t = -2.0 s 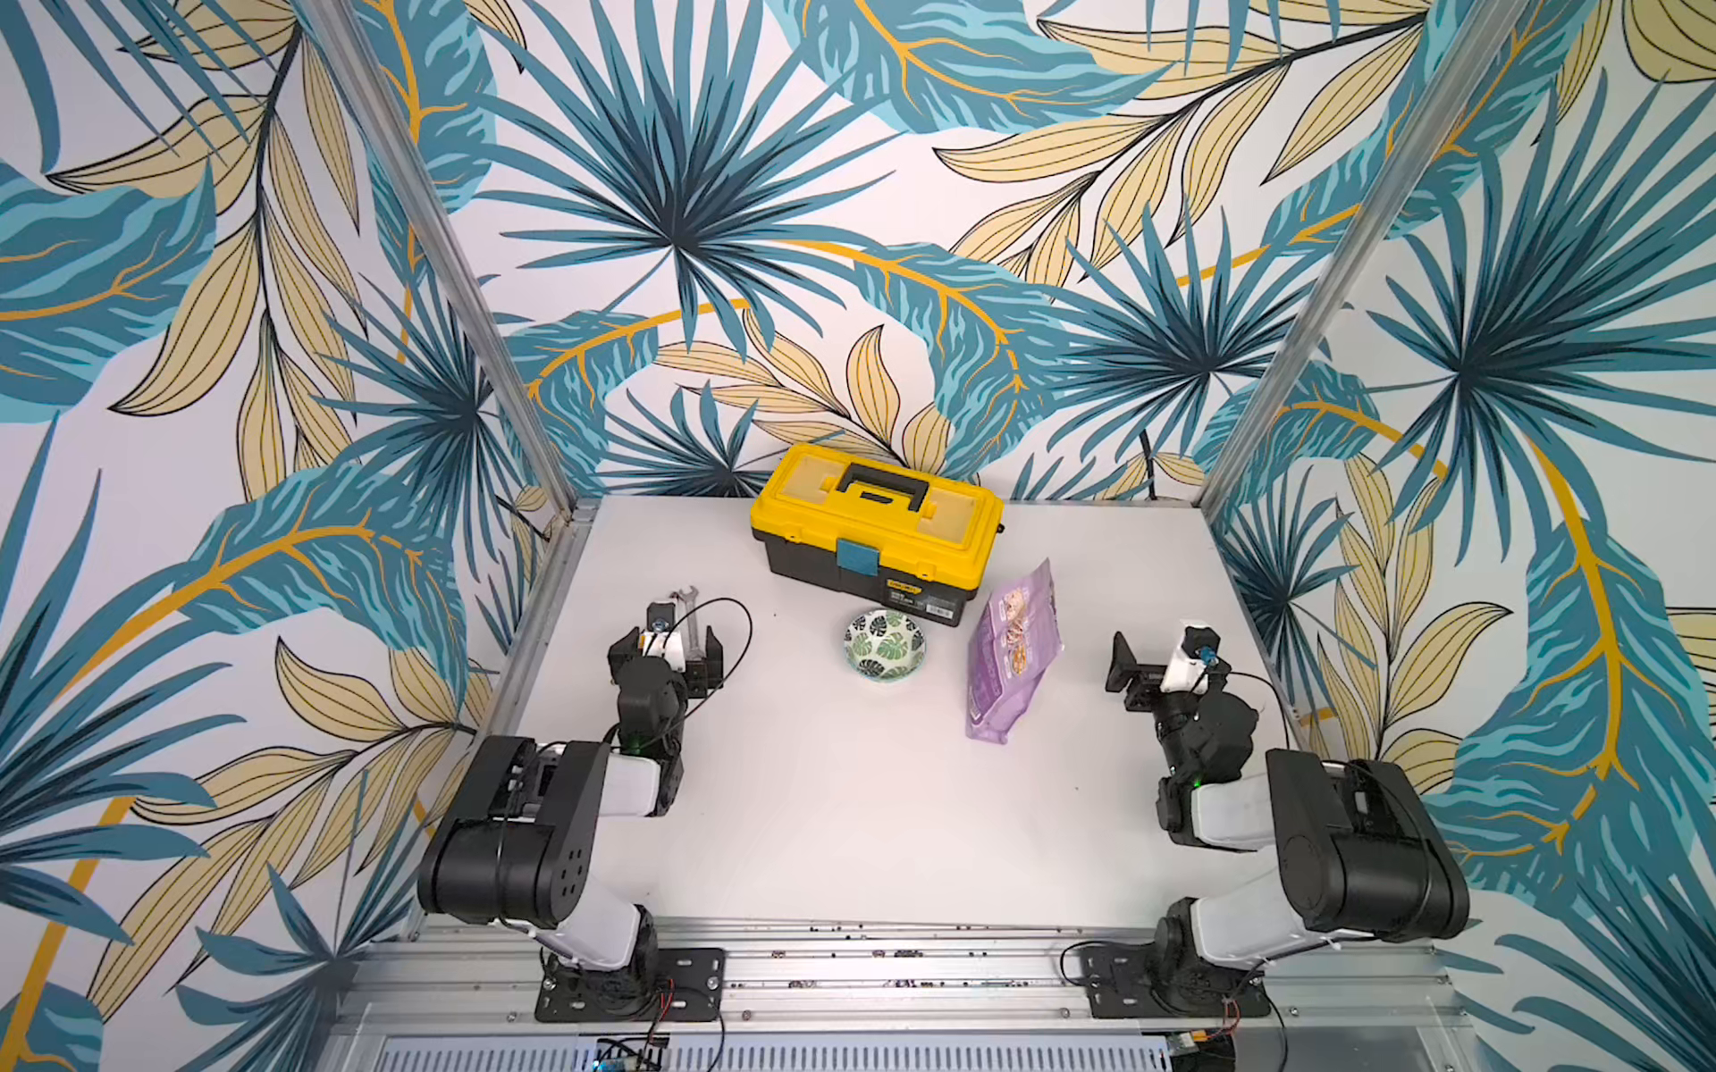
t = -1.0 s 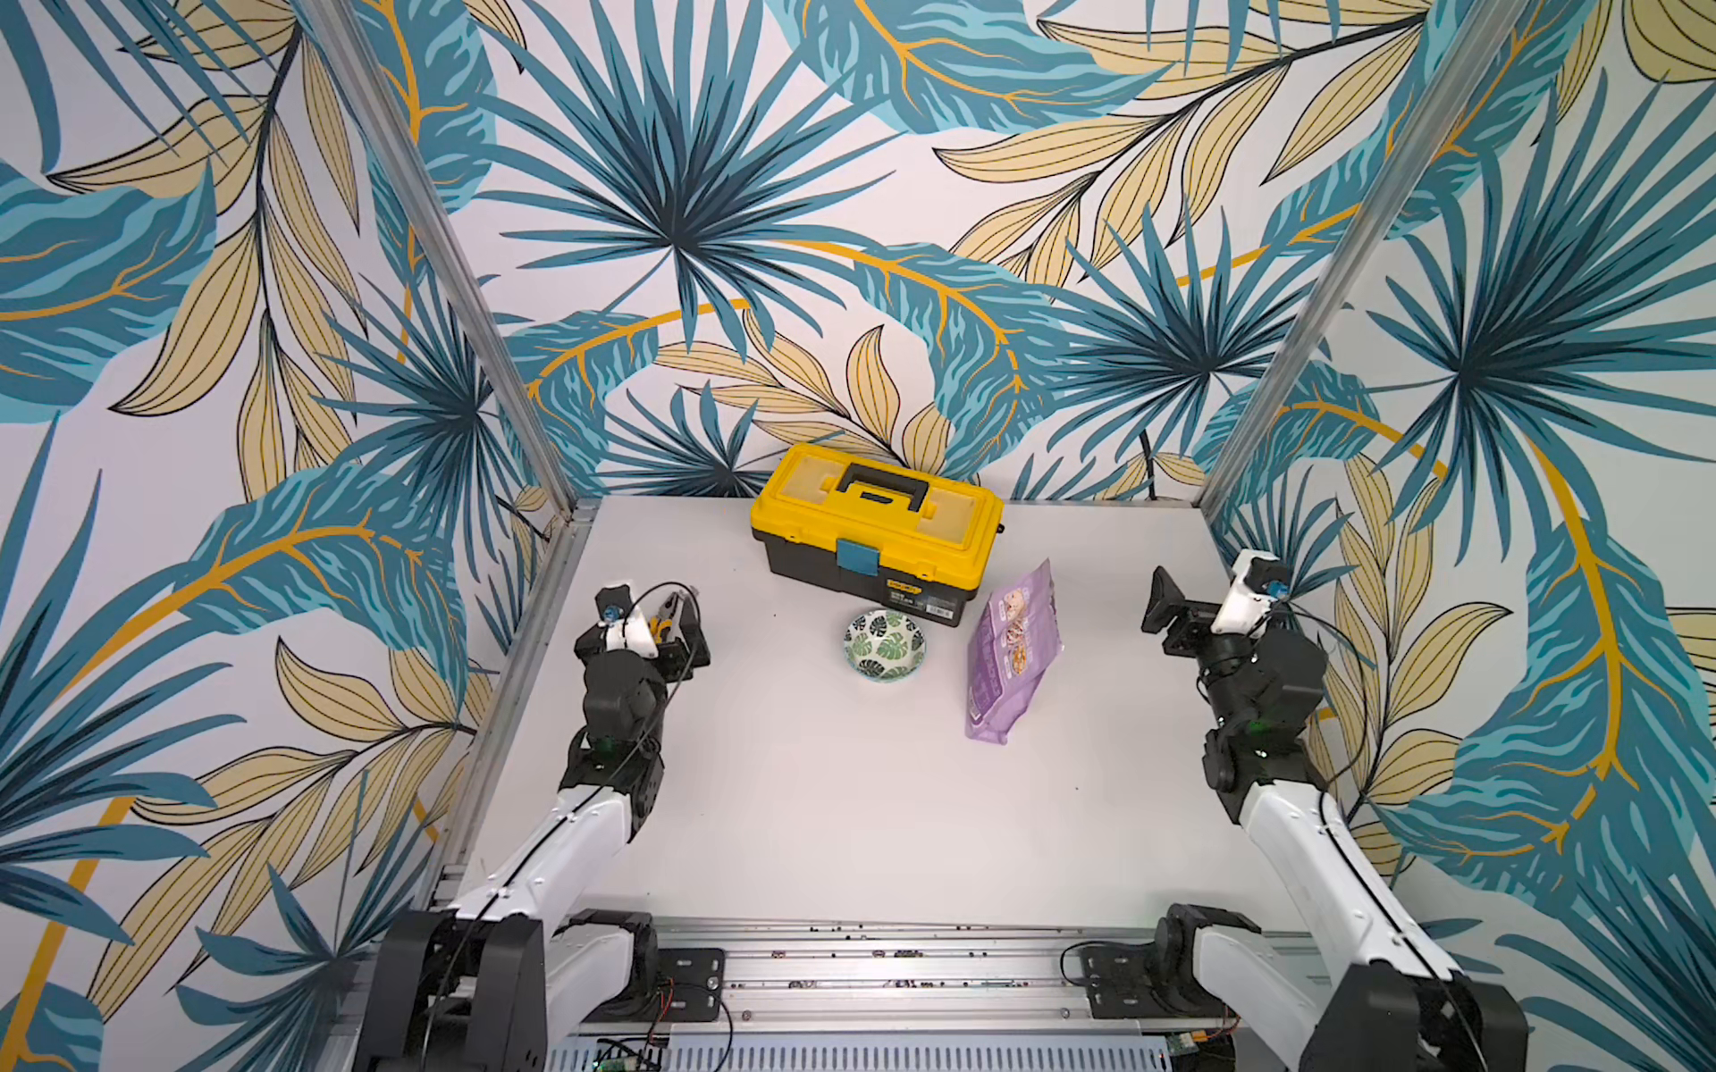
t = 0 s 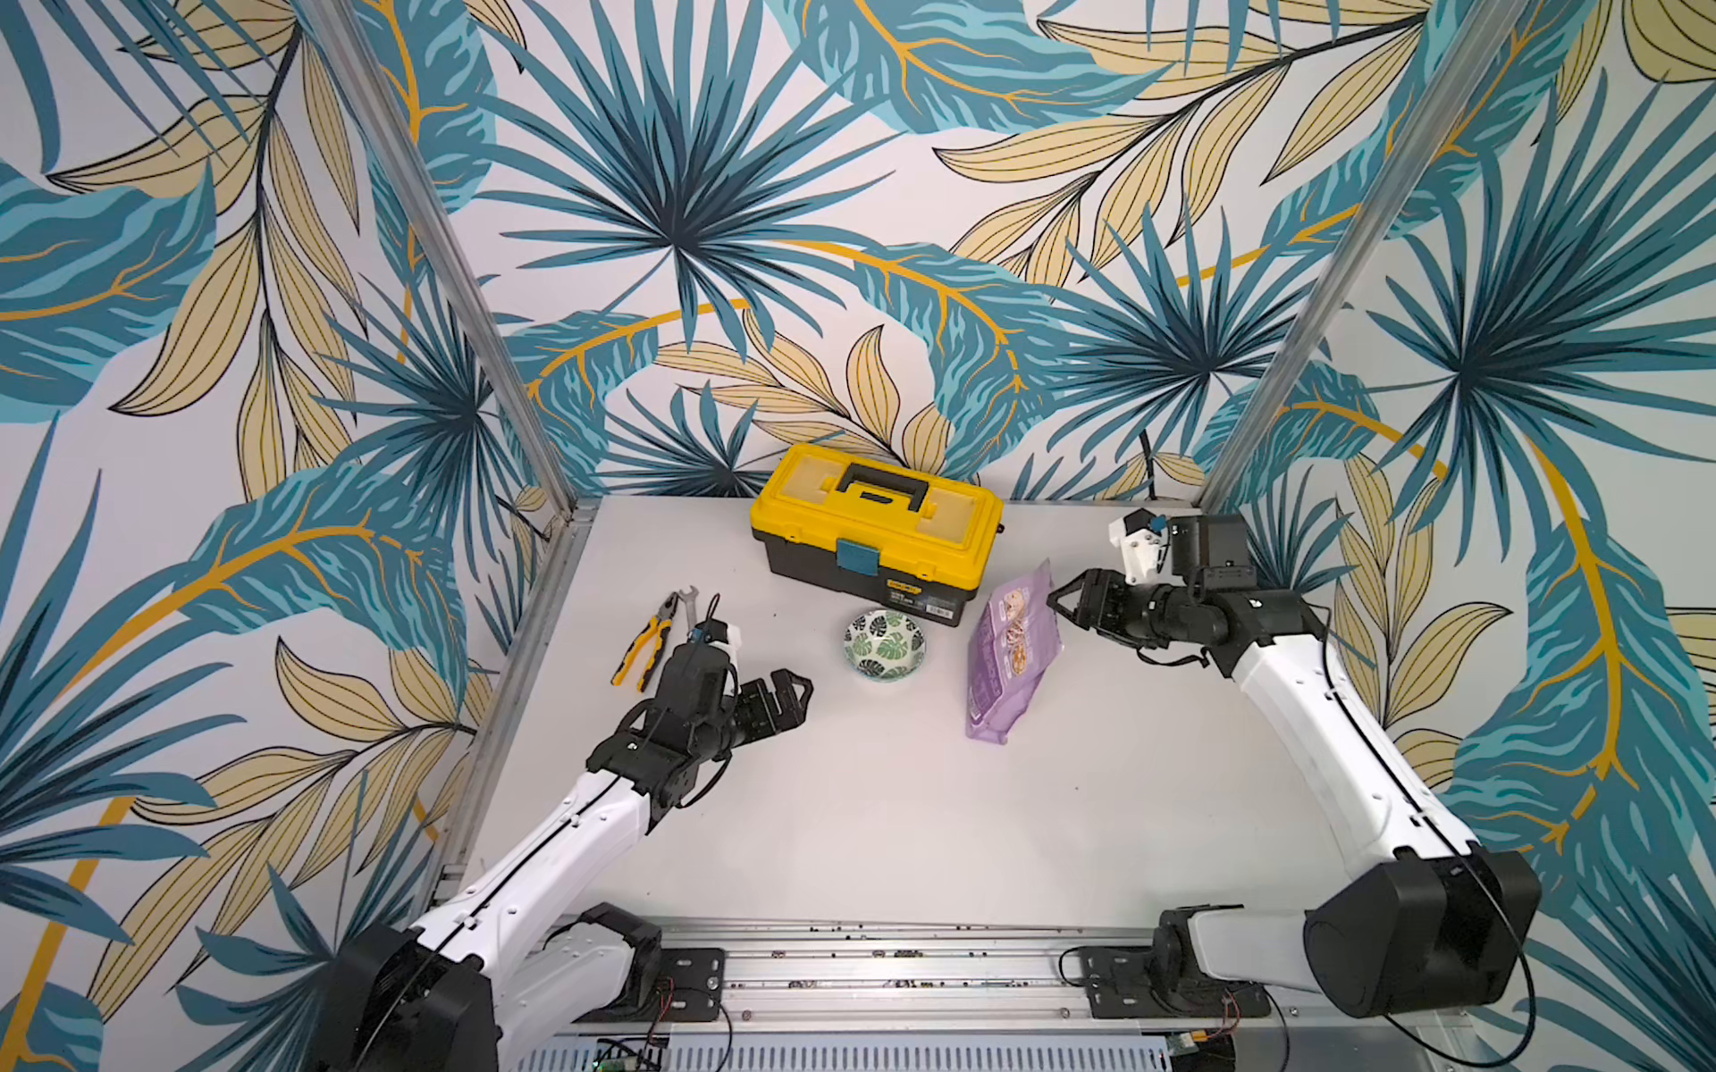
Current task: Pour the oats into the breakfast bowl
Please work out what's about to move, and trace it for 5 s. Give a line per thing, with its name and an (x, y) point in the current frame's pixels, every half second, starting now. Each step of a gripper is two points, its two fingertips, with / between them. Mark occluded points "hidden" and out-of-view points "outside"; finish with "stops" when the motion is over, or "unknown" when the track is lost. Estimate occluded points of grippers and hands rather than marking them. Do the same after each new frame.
purple oats bag: (1011, 654) (1011, 657) (990, 693) (974, 718) (977, 718) (979, 718) (979, 718) (975, 720) (962, 727) stops
robot's left gripper: (754, 704)/(810, 685) (754, 708)/(810, 687) (821, 702)/(883, 696) (883, 709)/(948, 714) (882, 713)/(947, 717) (882, 711)/(947, 715) (880, 710)/(946, 714) (878, 710)/(944, 714) (891, 676)/(943, 668) (940, 667)/(974, 656) (956, 658)/(970, 653)
robot's right gripper: (1050, 599)/(1079, 612) (1038, 626)/(1041, 626) (1002, 671)/(1004, 672) (986, 681)/(1000, 683) (993, 655)/(1014, 659) (1007, 648)/(1020, 650) (1004, 653)/(1014, 655) (998, 662)/(1000, 662) (973, 670)/(975, 671) stops

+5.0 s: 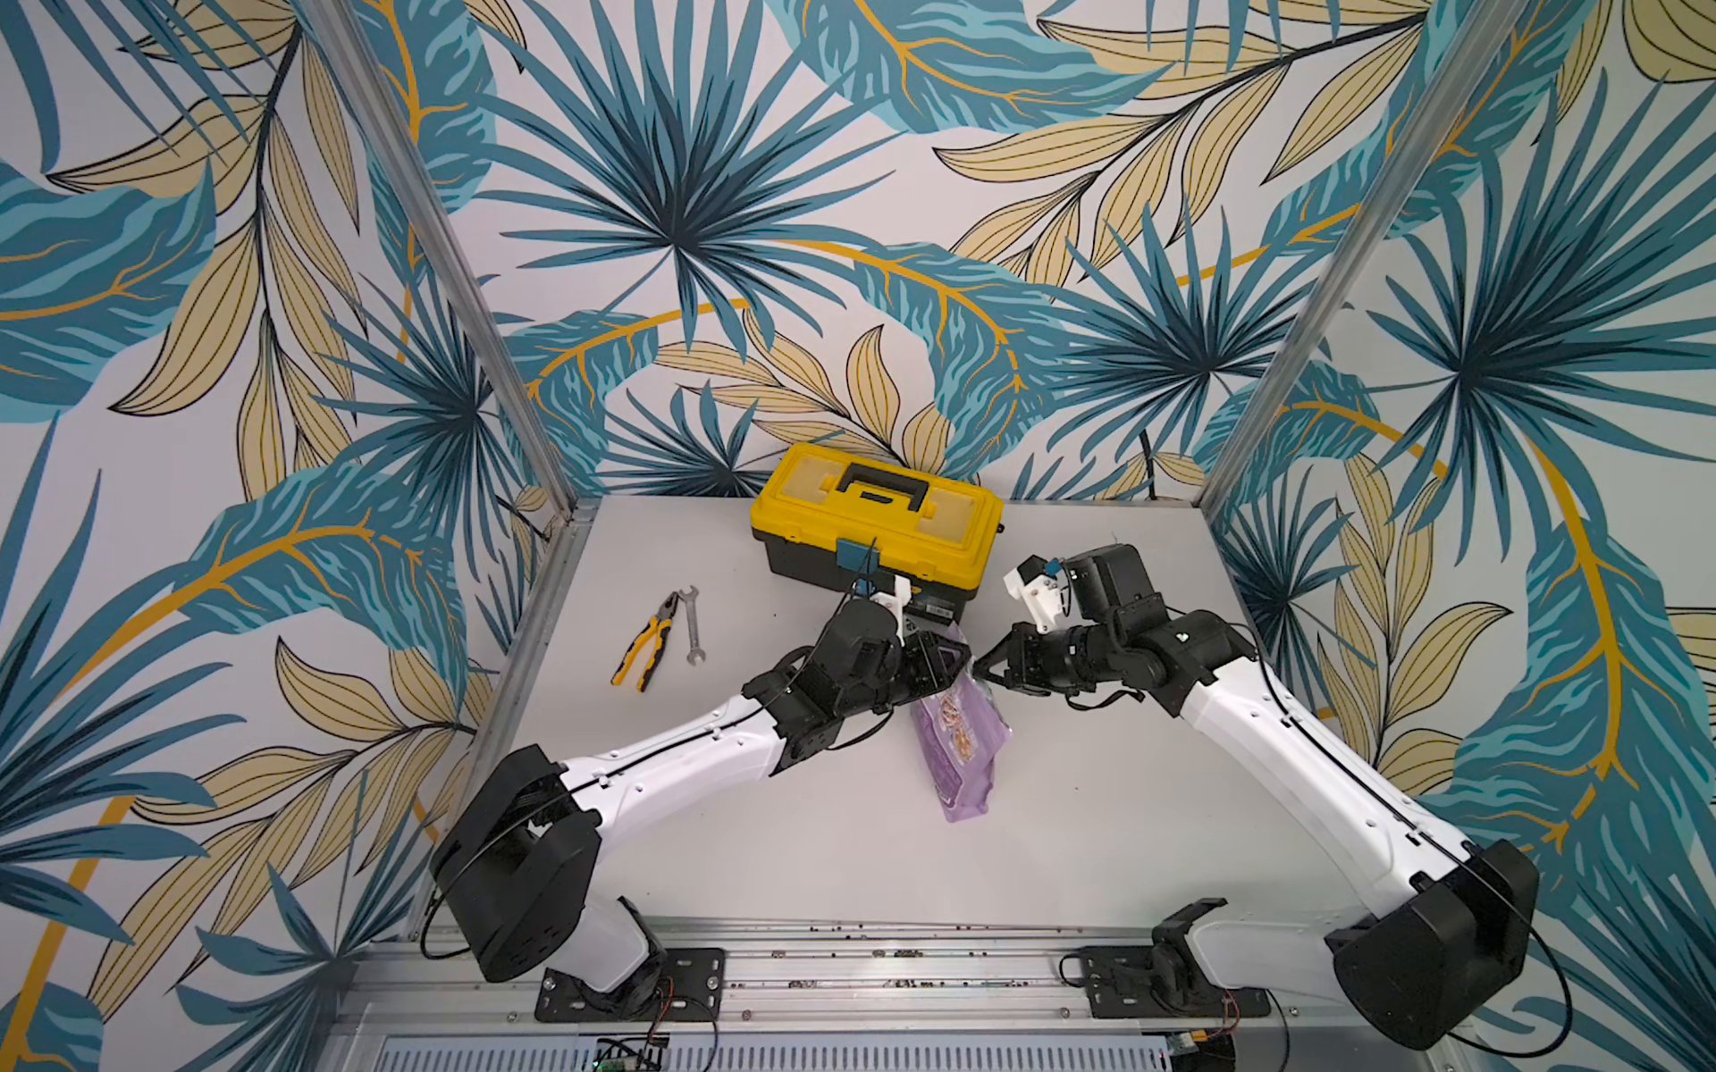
robot's left gripper: (955, 659)/(971, 653) (966, 652)/(966, 652) (965, 652)/(966, 652) (944, 665)/(944, 665) (923, 649)/(959, 644) (940, 660)/(977, 652) (953, 654)/(971, 650) (957, 654)/(977, 653) (958, 657)/(972, 659) (974, 663)/(975, 663) (941, 672)/(942, 672)
robot's right gripper: (975, 671)/(976, 671) (980, 671)/(982, 671) (972, 681)/(973, 682) (1010, 670)/(1012, 670) (983, 667)/(985, 667) (968, 674)/(970, 674) (970, 673)/(972, 674) (969, 672)/(971, 673) (970, 673)/(971, 673) (976, 675)/(978, 676) (1009, 665)/(1011, 665)

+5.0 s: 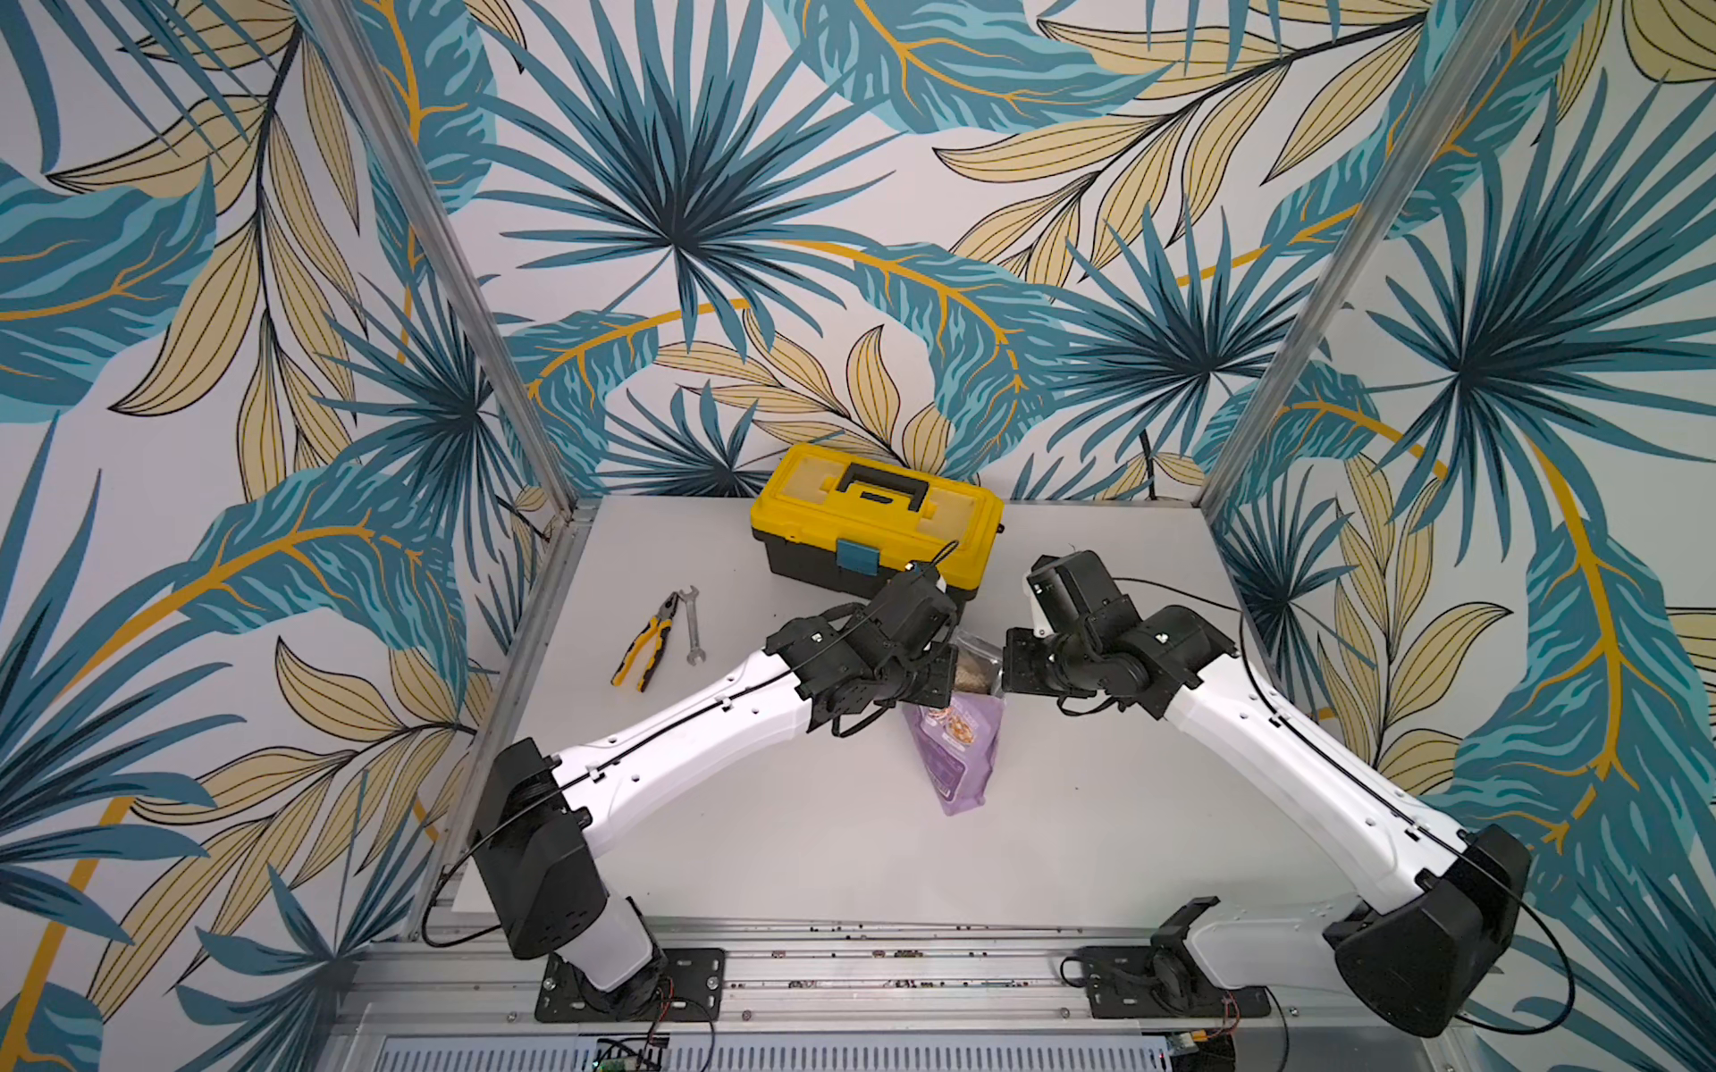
purple oats bag: (957, 726) (957, 724) (955, 724) (952, 726) (945, 734) (935, 748) (930, 750) (926, 750) (920, 747) (915, 744) (937, 722)
robot's left gripper: (941, 672)/(942, 672) (916, 684)/(919, 685) (894, 672)/(942, 682) (912, 689)/(926, 692) (916, 704)/(918, 704) (901, 712)/(903, 713) (897, 714)/(899, 715) (895, 713)/(898, 714) (891, 712)/(893, 712) (873, 718)/(875, 719) (826, 670)/(862, 677)
robot's right gripper: (1009, 665)/(1012, 665) (998, 648)/(1000, 648) (983, 653)/(986, 653) (985, 654)/(987, 654) (990, 653)/(993, 652) (982, 695)/(1038, 667) (949, 799)/(987, 747) (923, 790)/(967, 739) (931, 763)/(940, 753) (927, 761)/(938, 749) (942, 746)/(954, 733)

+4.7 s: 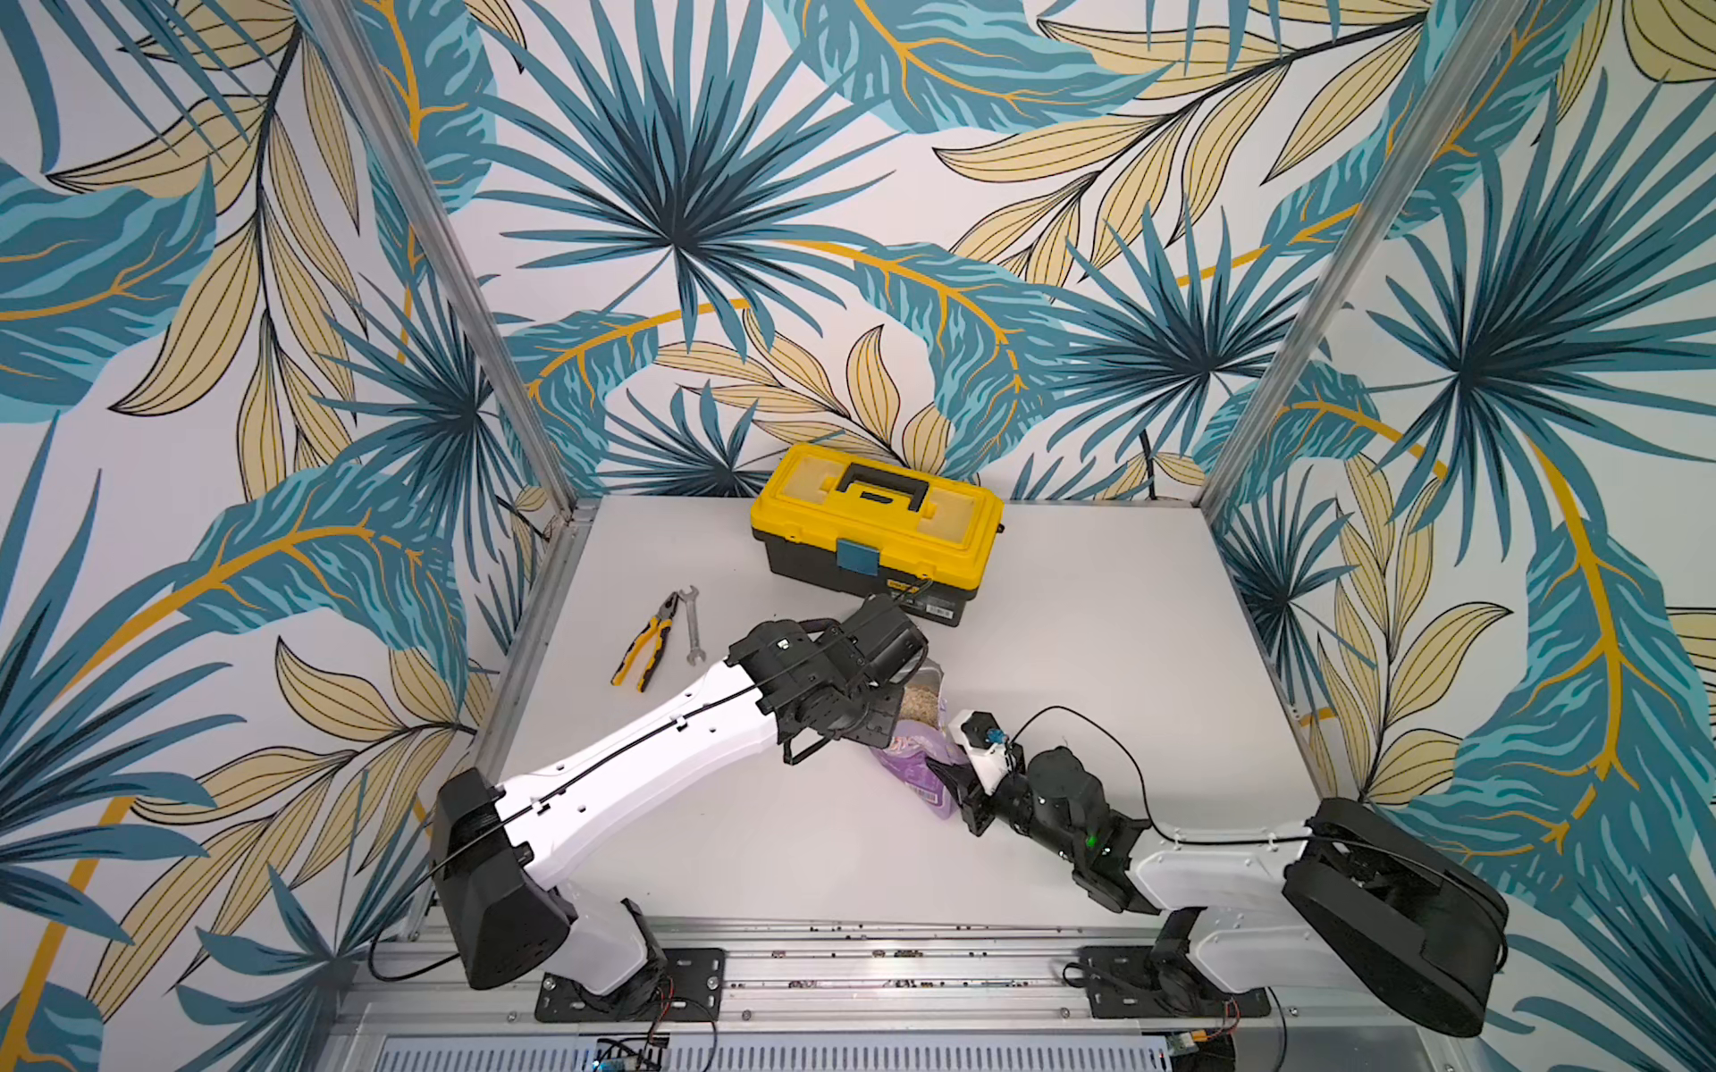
purple oats bag: (917, 742) (950, 709) (983, 676) (1016, 643) (1012, 652) (1003, 654) (979, 669) (965, 687) (958, 697) (952, 695) (945, 690)
green leaf-patterned bowl: hidden hidden hidden (885, 643) (883, 648) (875, 687) (871, 735) stops
robot's left gripper: (859, 710)/(876, 715) (764, 640)/(820, 641) (781, 632)/(841, 618) (839, 629)/(871, 622) (856, 637)/(859, 636) (834, 679)/(837, 678) (835, 738)/(838, 738) (806, 729)/(840, 725) (715, 705)/(781, 683) (687, 711)/(756, 686) (685, 714)/(754, 689)
robot's right gripper: (930, 759)/(942, 747) (952, 743)/(965, 730) (1017, 688)/(1032, 678) (1033, 672)/(1048, 663) (1033, 683)/(1047, 673) (1034, 679)/(1048, 667) (1015, 696)/(1025, 680) (1002, 701)/(1007, 685) (990, 701)/(990, 686) (987, 698)/(982, 685) (978, 687)/(970, 675)

